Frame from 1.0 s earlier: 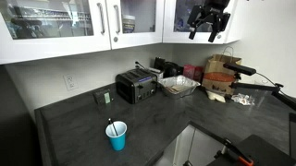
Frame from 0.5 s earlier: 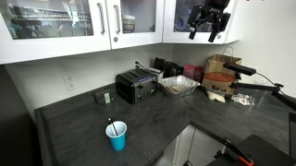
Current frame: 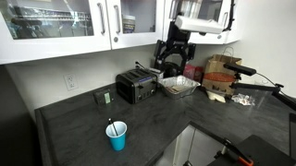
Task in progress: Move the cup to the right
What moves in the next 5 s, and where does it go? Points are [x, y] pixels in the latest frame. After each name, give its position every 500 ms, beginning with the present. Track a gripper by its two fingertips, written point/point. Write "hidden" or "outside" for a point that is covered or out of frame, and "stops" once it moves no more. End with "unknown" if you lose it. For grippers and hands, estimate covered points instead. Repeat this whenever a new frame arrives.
blue plastic cup: [117, 136] [117, 136] [117, 136] [117, 136] [117, 135] [122, 127] [132, 110] [150, 109] [160, 113] [162, 115] [163, 118]
black pen: [114, 129] [114, 129] [114, 129] [114, 129] [114, 129] [119, 120] [130, 104] [152, 103] [155, 107] [157, 110] [159, 113]
gripper: [180, 69]/[161, 69] [151, 101]/[132, 101] [140, 119]/[123, 119] [134, 126]/[118, 127] [128, 132]/[122, 133] [126, 127]/[126, 127] [140, 108]/[140, 108] [157, 108]/[157, 108] [167, 111]/[166, 111] [171, 113]/[171, 113] [171, 117]/[170, 117]

